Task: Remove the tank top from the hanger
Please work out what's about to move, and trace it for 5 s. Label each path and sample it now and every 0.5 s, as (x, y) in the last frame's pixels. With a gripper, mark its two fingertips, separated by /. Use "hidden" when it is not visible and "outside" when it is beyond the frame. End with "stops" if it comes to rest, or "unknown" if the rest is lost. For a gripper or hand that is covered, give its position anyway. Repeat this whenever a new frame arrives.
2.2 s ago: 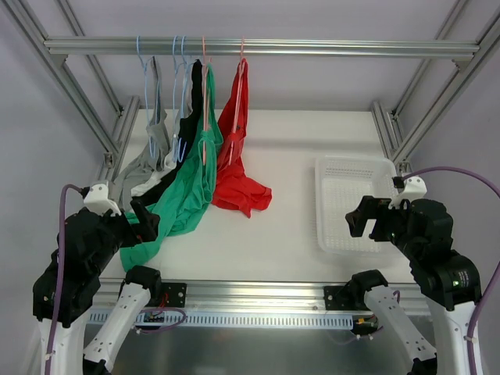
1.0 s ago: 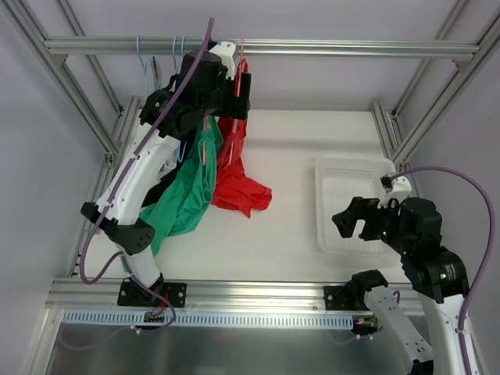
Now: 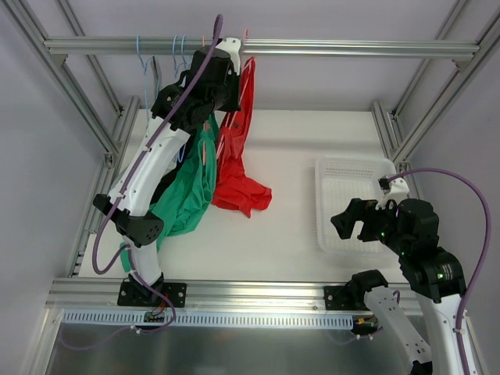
red tank top: (238, 160) (242, 158) (249, 186) (254, 206) (254, 207) (254, 206) (258, 209) (260, 221) (257, 233) stops
pink wire hanger: (235, 101) (240, 104) (251, 167) (254, 204) (252, 207) (249, 209) (277, 181) (305, 124) (275, 127) (257, 133) (275, 91)
robot's left gripper: (239, 98)/(240, 98) (244, 97)/(245, 97) (264, 181)/(264, 181) (251, 213)/(251, 214) (251, 214)/(252, 214) (249, 217)/(249, 217) (251, 207)/(252, 208) (299, 142)/(300, 143) (251, 165)/(251, 166) (268, 145)/(268, 145) (279, 94)/(279, 94)
robot's right gripper: (333, 218)/(360, 216) (332, 218)/(359, 216) (318, 205)/(340, 198) (294, 187)/(305, 183) (299, 177)/(299, 177) (311, 165)/(311, 165) (314, 161)/(314, 161) (310, 189)/(310, 189) (277, 223)/(291, 215) (287, 209)/(310, 203) (293, 210)/(316, 204)

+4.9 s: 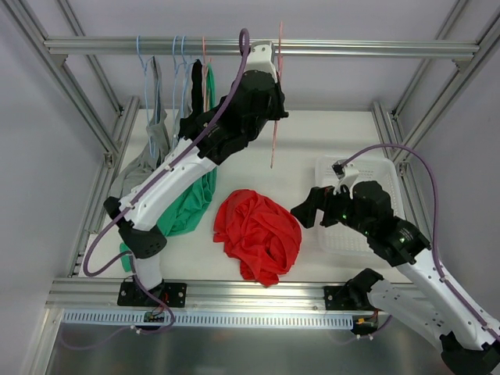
red tank top: (257, 234) (257, 234) (257, 234) (257, 234) (258, 236) (270, 225) (312, 192) (357, 181) (352, 203) (350, 209) (350, 209)
pink wire hanger: (277, 90) (269, 95) (267, 101) (278, 99) (265, 100) (275, 101) (268, 101) (267, 101) (268, 101) (273, 101) (264, 100)
robot's left gripper: (283, 96)/(283, 96) (275, 97)/(275, 97) (256, 109)/(275, 108) (206, 150)/(237, 151) (172, 184)/(201, 189) (160, 198)/(190, 204) (153, 198)/(184, 202) (153, 197)/(183, 200) (166, 145)/(202, 147) (198, 104)/(222, 106) (208, 103)/(213, 103)
robot's right gripper: (292, 210)/(315, 204) (291, 216)/(314, 210) (282, 223)/(303, 215) (255, 237)/(275, 223) (241, 237)/(259, 221) (264, 218)/(265, 218) (327, 177)/(327, 176) (372, 166)/(372, 166) (349, 188)/(378, 194) (331, 186)/(356, 186) (326, 190)/(349, 189)

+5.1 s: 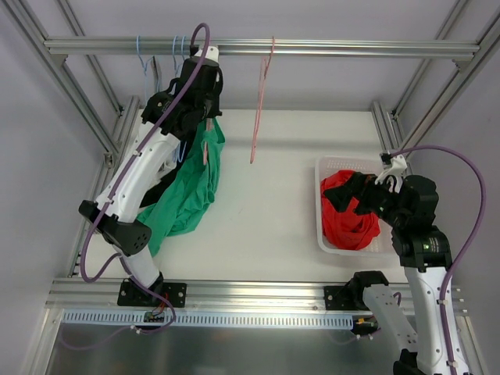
pink wire hanger: (260, 100) (278, 101) (263, 100) (272, 101) (261, 100) (262, 100) (276, 101) (271, 101) (273, 101) (263, 100) (270, 100)
green tank top: (181, 191) (184, 190) (184, 194) (188, 207) (201, 221) (204, 225) (214, 223) (219, 233) (226, 244) stops
pink wire hanger: (209, 102) (215, 95) (217, 115) (220, 173) (223, 226) (231, 238) (244, 223) (267, 164) (248, 129) (228, 141) (248, 97)
robot's left gripper: (211, 104)/(212, 104) (219, 94)/(219, 94) (222, 109)/(223, 109) (220, 174)/(221, 174) (226, 244)/(226, 244) (234, 242)/(234, 243) (239, 233)/(240, 233) (283, 173)/(283, 174) (235, 156)/(235, 157) (229, 164)/(230, 164) (254, 94)/(255, 93)
robot's right gripper: (326, 190)/(349, 189) (326, 190)/(349, 188) (325, 190)/(348, 188) (310, 206)/(325, 195) (277, 225)/(289, 214) (279, 213)/(279, 213) (319, 185)/(319, 185) (336, 159)/(336, 159) (277, 226)/(283, 221) (276, 223)/(295, 213) (282, 221)/(302, 211)

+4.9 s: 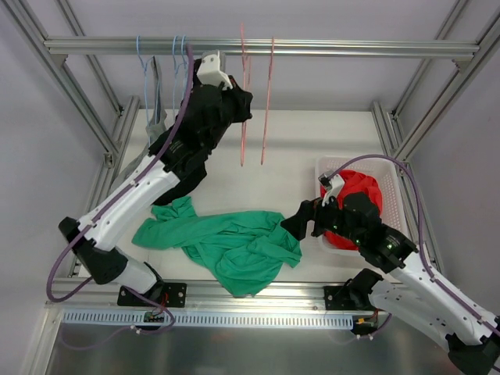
pink wire hanger: (268, 101) (275, 100) (278, 100) (284, 100) (278, 100) (277, 100) stops
green tank top: (225, 245) (225, 245) (225, 245) (225, 245) (226, 245) (251, 239) (312, 209) (345, 195) (360, 194) (356, 199) (357, 198)
pink wire hanger: (245, 95) (260, 101) (264, 100) (271, 99) (265, 100) (264, 100) (262, 100) (263, 100) (264, 100) (261, 100) (258, 99)
robot's left gripper: (251, 94)/(252, 94) (269, 104)/(270, 104) (221, 123)/(251, 121) (156, 165)/(186, 165) (152, 190)/(183, 195) (126, 197)/(158, 195) (125, 197)/(156, 194) (125, 197)/(157, 194) (126, 197)/(157, 194) (132, 182)/(165, 180) (160, 120)/(198, 122)
robot's right gripper: (282, 222)/(302, 212) (282, 220)/(302, 211) (262, 241)/(281, 228) (227, 247)/(241, 224) (223, 248)/(228, 231) (249, 229)/(249, 229) (333, 179)/(333, 179) (406, 120)/(406, 120) (366, 179)/(366, 179) (355, 205)/(357, 206) (374, 167)/(406, 177)

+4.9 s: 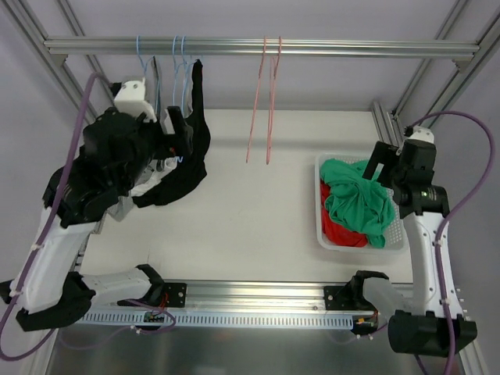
pink wire hanger: (257, 99) (267, 100) (268, 100) (268, 100) (267, 100) (263, 100) stops
black tank top: (182, 159) (182, 159) (186, 159) (190, 160) (196, 165) (200, 189) (206, 212) (208, 214) (216, 214) (237, 215) (251, 227)
blue wire hanger: (184, 102) (184, 102) (193, 100) (201, 101) (205, 108) (216, 172) (214, 229) (221, 234) (230, 230) (267, 199) (270, 155)
robot's left gripper: (153, 128)/(191, 129) (176, 97)/(201, 99) (190, 99)/(198, 100) (203, 98)/(204, 98) (203, 96)/(204, 96) (210, 173)/(210, 173) (208, 234)/(208, 235) (217, 238)/(217, 238) (221, 242)/(221, 242) (246, 230)/(246, 230) (267, 162)/(267, 163)
robot's right gripper: (371, 168)/(402, 178) (348, 179)/(376, 179) (337, 183)/(361, 182) (336, 184)/(359, 182) (334, 185)/(356, 183) (319, 197)/(334, 187) (278, 223)/(288, 214) (261, 209)/(265, 206) (305, 180)/(305, 180) (322, 167)/(322, 167) (307, 196)/(307, 196)

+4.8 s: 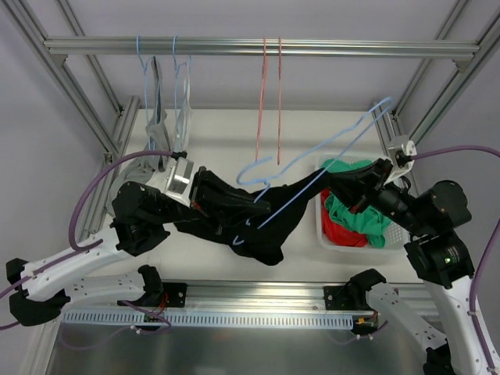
black tank top: (250, 215) (253, 241) (254, 250) (254, 250) (254, 250) (254, 250) (254, 250) (254, 250) (254, 250) (252, 250) (247, 248)
blue wire hanger: (301, 168) (233, 141) (214, 146) (228, 141) (250, 105) (257, 101) stops
robot's left gripper: (269, 204)/(269, 205) (229, 157)/(230, 158) (212, 175)/(213, 175) (234, 128)/(235, 128) (254, 96)/(254, 96) (263, 101)/(264, 101) (263, 105)/(272, 104) (214, 119)/(243, 118) (182, 171)/(208, 174) (176, 190)/(203, 196) (178, 195)/(204, 202)
robot's right gripper: (321, 175)/(321, 175) (276, 232)/(276, 232) (265, 229)/(287, 219) (291, 219)/(315, 210) (291, 222)/(315, 213) (285, 226)/(308, 216) (276, 230)/(298, 219) (261, 242)/(279, 226) (250, 261)/(262, 237) (258, 269)/(266, 241) (258, 251)/(270, 228)

